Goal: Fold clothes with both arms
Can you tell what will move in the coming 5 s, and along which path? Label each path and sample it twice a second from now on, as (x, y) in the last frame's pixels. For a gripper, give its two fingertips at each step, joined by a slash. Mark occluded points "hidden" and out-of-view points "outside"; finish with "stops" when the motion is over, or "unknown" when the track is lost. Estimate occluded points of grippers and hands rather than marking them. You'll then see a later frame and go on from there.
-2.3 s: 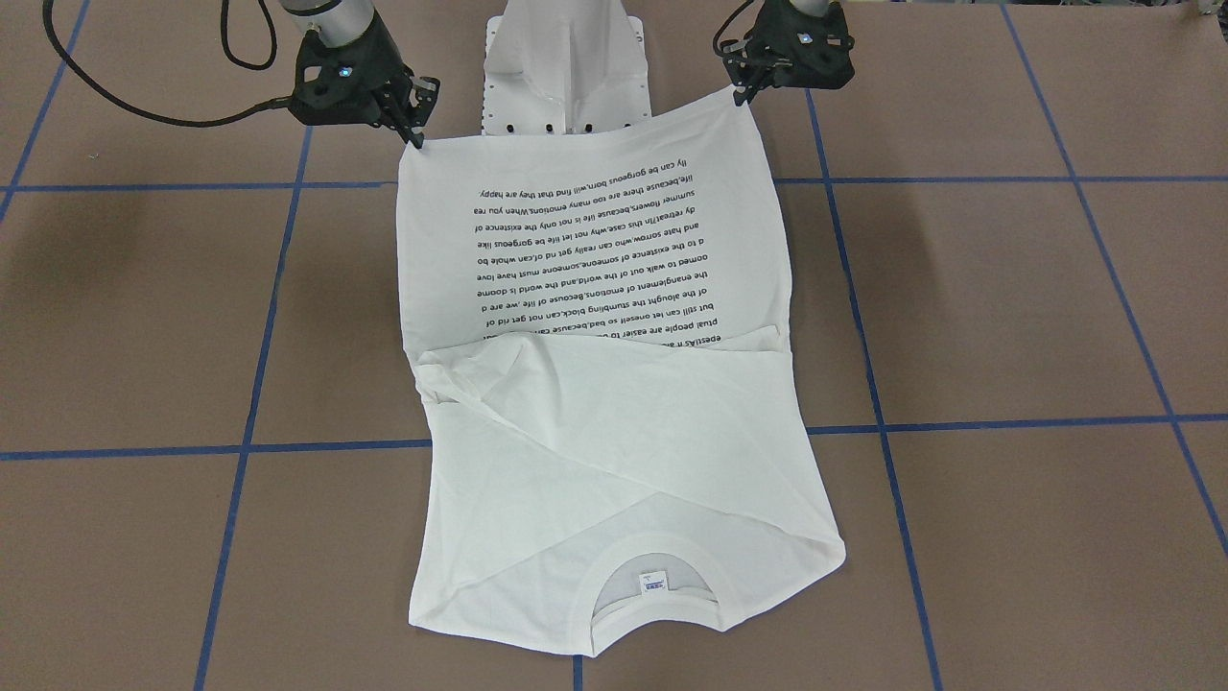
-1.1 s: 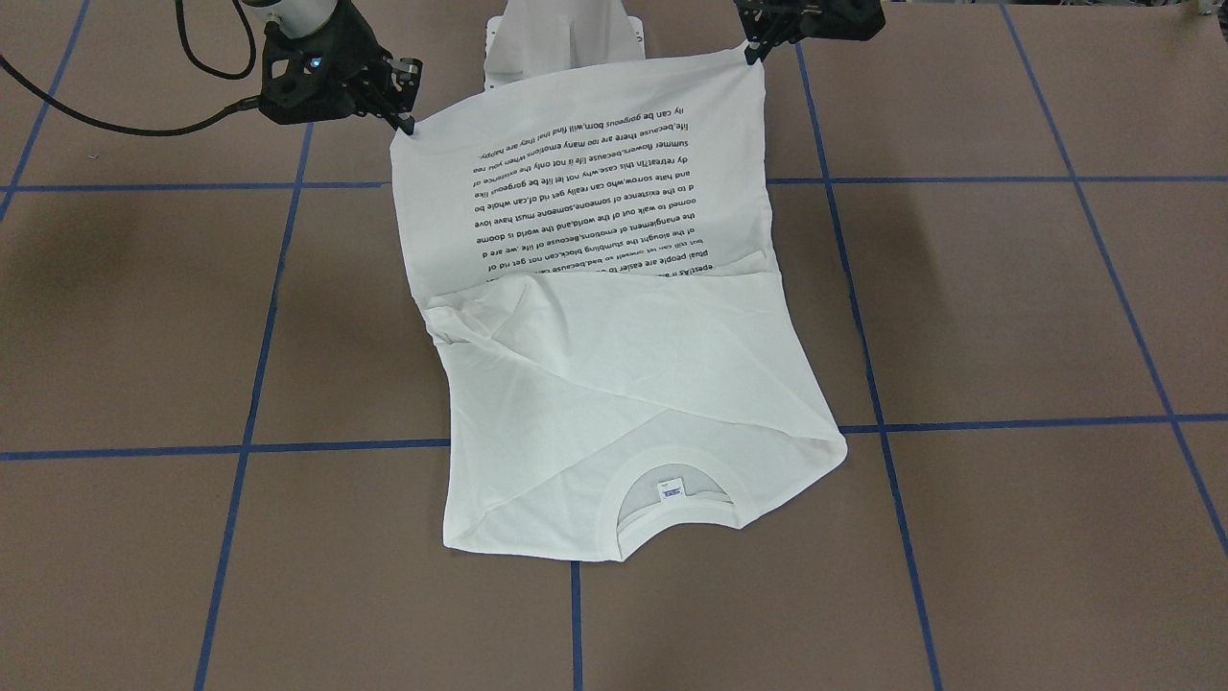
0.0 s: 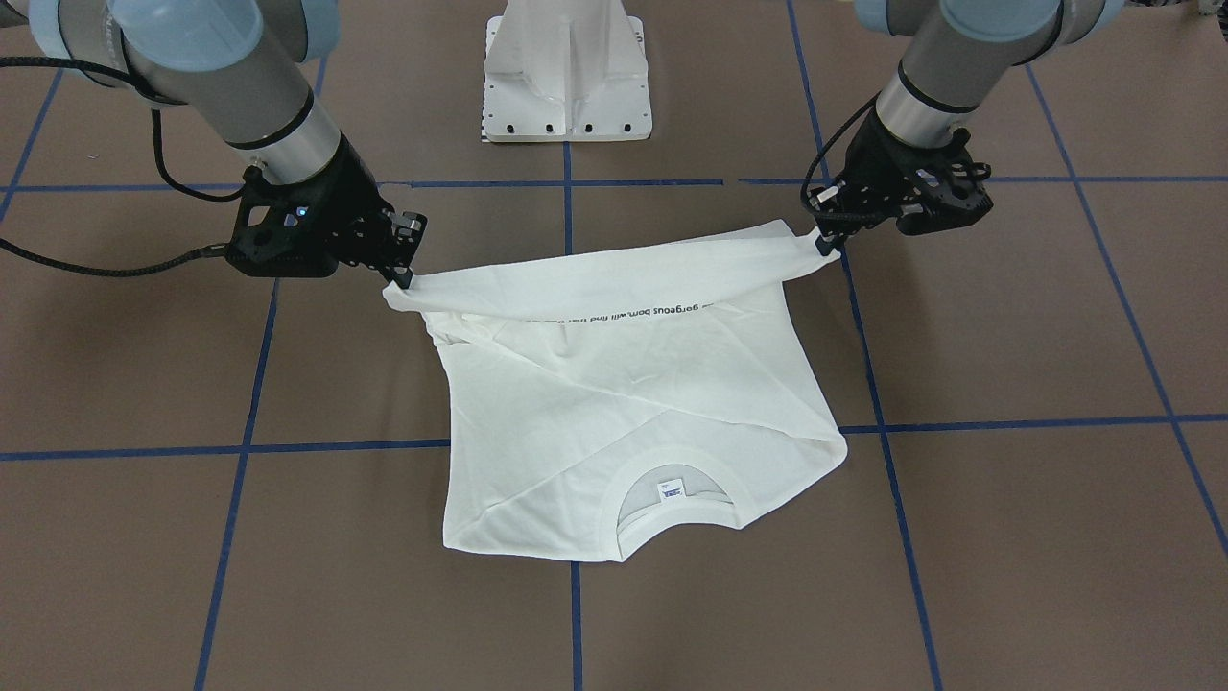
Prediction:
robot's left gripper: (826, 255)/(824, 256) (846, 311)/(843, 311) (840, 353)/(838, 353) (847, 402)/(845, 402) (865, 428)/(863, 428) (857, 434)/(855, 434) (864, 432)/(843, 439) (887, 420)/(826, 438) (888, 411)/(825, 428) stops
robot's right gripper: (406, 289)/(403, 289) (427, 398)/(424, 398) (455, 461)/(452, 461) (443, 496)/(439, 495) (447, 512)/(444, 512) (459, 512)/(455, 512) (470, 511)/(445, 509) (482, 485)/(407, 485) (450, 393)/(380, 394) (452, 334)/(383, 333) (455, 331)/(393, 330)

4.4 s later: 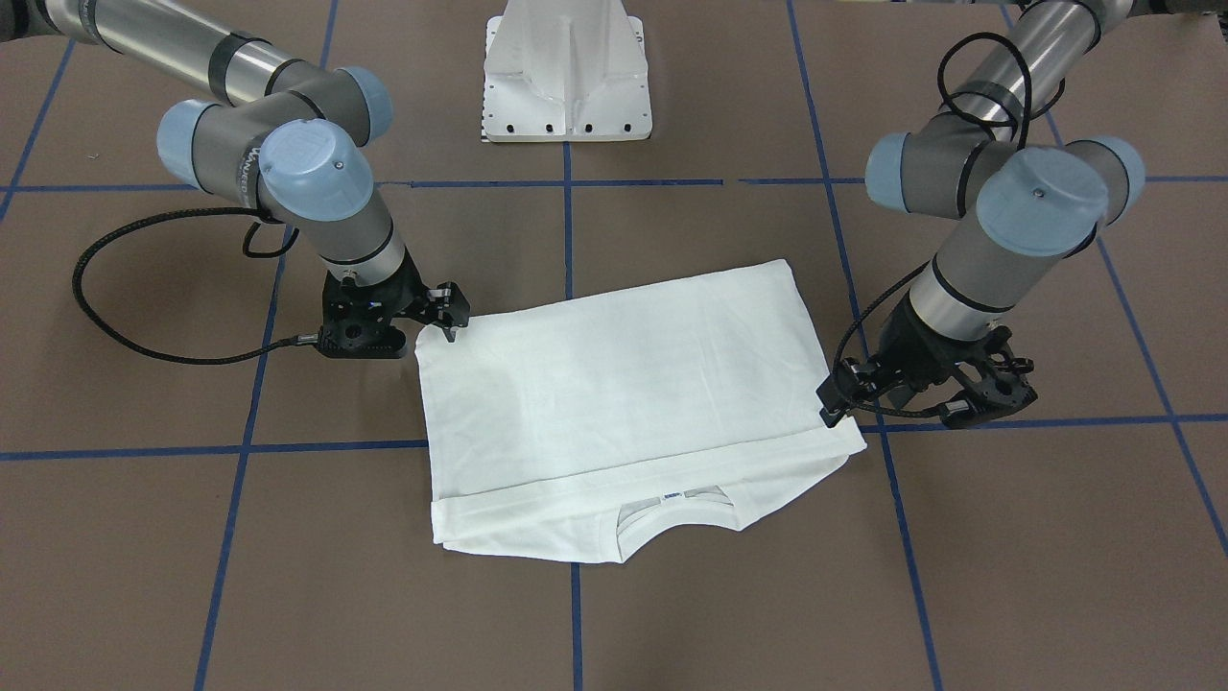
white T-shirt: (629, 409) (629, 409) (629, 409) (629, 409) (594, 390) (534, 359) (475, 329) (443, 301) (438, 277) (434, 253) (434, 251)
robot's left gripper: (890, 407)/(827, 423) (889, 407)/(825, 422) (890, 408)/(827, 423) (895, 411)/(831, 427) (896, 412)/(832, 429) (897, 413)/(833, 429) (899, 414)/(835, 430) (897, 413)/(833, 428) (895, 412)/(831, 428) (824, 373)/(759, 379) (698, 280)/(639, 285)
robot's right gripper: (448, 338)/(379, 338) (454, 332)/(390, 332) (453, 328)/(405, 329) (432, 332)/(429, 333) (417, 339)/(417, 339) (345, 297)/(345, 297) (279, 218)/(278, 218) (342, 105)/(342, 105) (372, 65)/(370, 65) (438, 88)/(397, 97) (465, 104)/(399, 123)

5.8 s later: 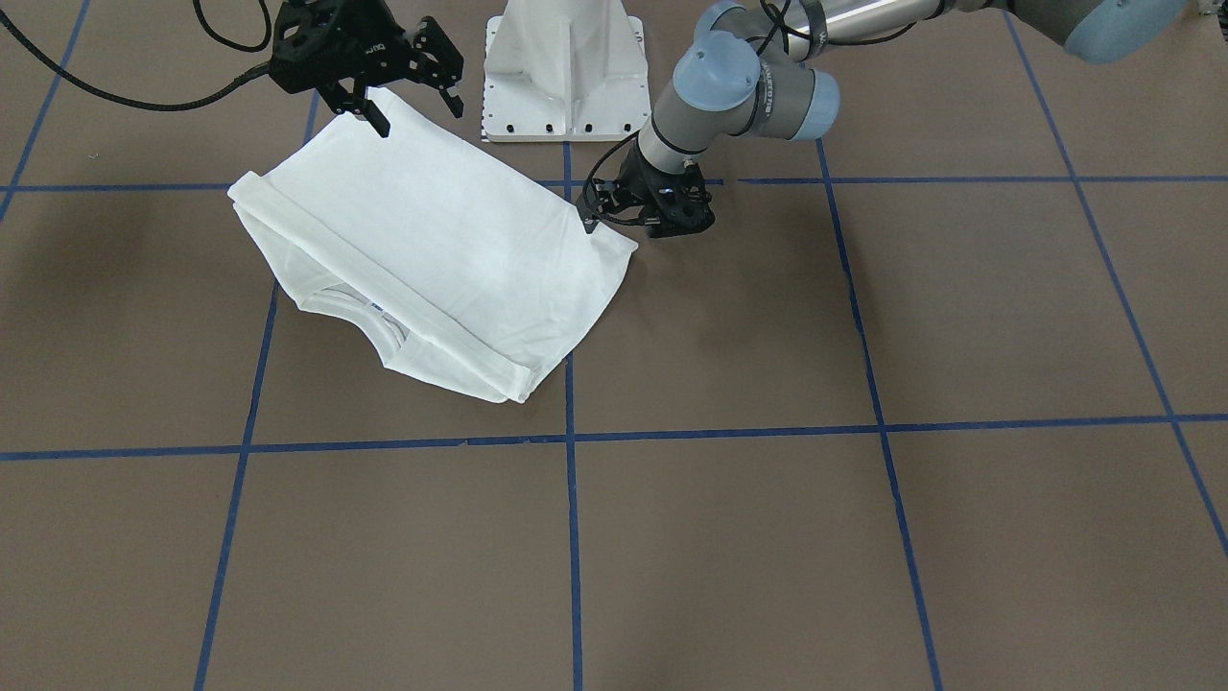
white T-shirt: (434, 251) (434, 251) (447, 261) (490, 291) (532, 322) (549, 357) (565, 392) (582, 427) stops
robot's left gripper: (638, 225)/(585, 230) (638, 239)/(590, 244) (622, 246)/(596, 249) (639, 275)/(635, 276) (704, 368)/(700, 370) (710, 489)/(705, 490) (715, 557)/(704, 561) (764, 565)/(707, 582) (829, 484)/(763, 493) (832, 406)/(764, 411) (839, 397)/(772, 403)
robot's right gripper: (459, 116)/(391, 134) (458, 117)/(390, 135) (456, 124)/(388, 140) (454, 127)/(387, 143) (454, 136)/(387, 150) (452, 149)/(385, 161) (451, 158)/(383, 169) (463, 193)/(394, 202) (493, 246)/(423, 258) (522, 257)/(458, 272) (533, 253)/(473, 267)

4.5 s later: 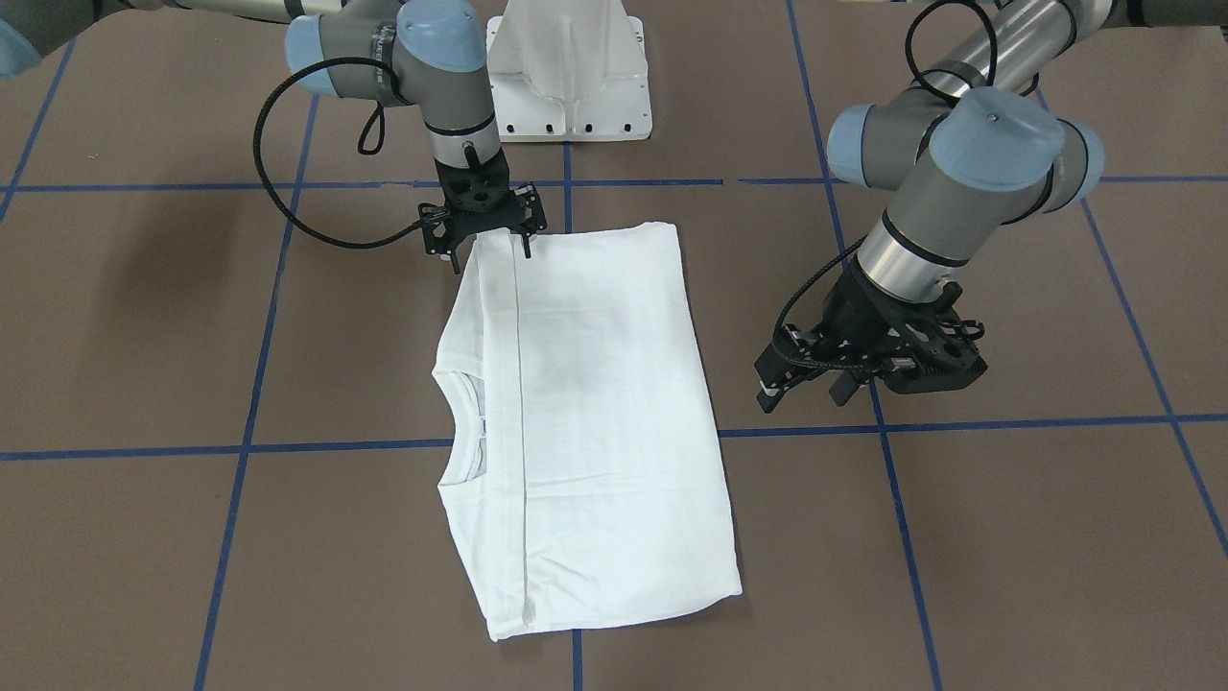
robot's left gripper: (832, 405)/(764, 410) (839, 397)/(772, 403) (838, 397)/(772, 405) (831, 396)/(765, 403) (814, 389)/(748, 395) (794, 379)/(730, 385) stops
robot's right gripper: (523, 257)/(460, 271) (533, 253)/(473, 266) (519, 252)/(459, 264) (509, 253)/(448, 264) (481, 257)/(419, 268) (424, 258)/(359, 268) (479, 278)/(412, 291) (507, 289)/(443, 303) (505, 275)/(444, 290) (502, 268)/(443, 282) (489, 262)/(429, 277)

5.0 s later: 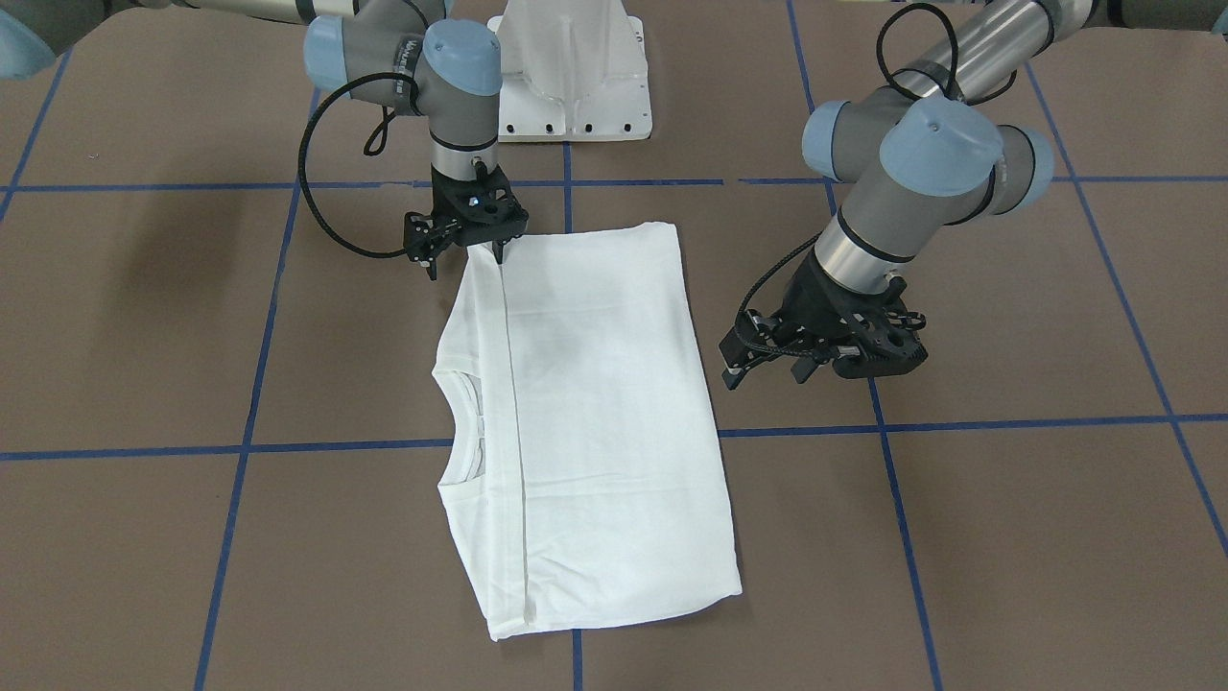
robot's left gripper: (792, 381)/(728, 386) (789, 380)/(724, 384) (787, 379)/(723, 383) (783, 376)/(718, 380) (728, 321)/(670, 329) (695, 243)/(642, 256) (677, 227)/(630, 241) (677, 233)/(634, 246) stops
robot's right gripper: (491, 262)/(432, 277) (471, 264)/(410, 278) (432, 273)/(369, 285) (438, 271)/(370, 285) (461, 237)/(391, 253) (468, 232)/(397, 247) (463, 237)/(391, 251) stops

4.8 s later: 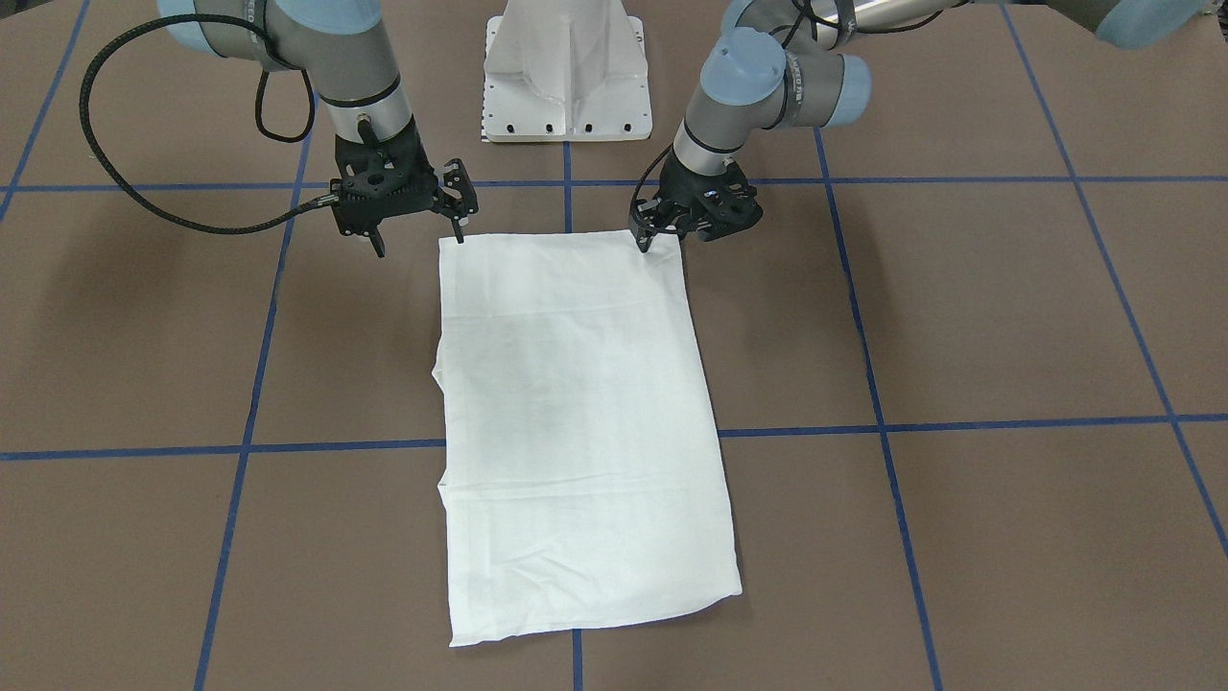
robot's left gripper: (674, 238)/(639, 249) (657, 246)/(647, 249) (652, 248)/(650, 248) (651, 244)/(648, 244) (651, 245)/(649, 245) (652, 245)/(650, 246) (652, 245)/(650, 246) (653, 246)/(651, 247) (654, 247)/(652, 248) (654, 248)/(652, 248) (649, 239)/(647, 239)
robot's right gripper: (458, 241)/(386, 254) (457, 241)/(385, 254) (463, 238)/(393, 247) (497, 220)/(435, 210) (521, 241)/(471, 215) (516, 257)/(473, 224) (511, 265)/(469, 230) (511, 263)/(470, 230) (510, 260)/(479, 235) (507, 250)/(504, 248) (510, 241)/(508, 240)

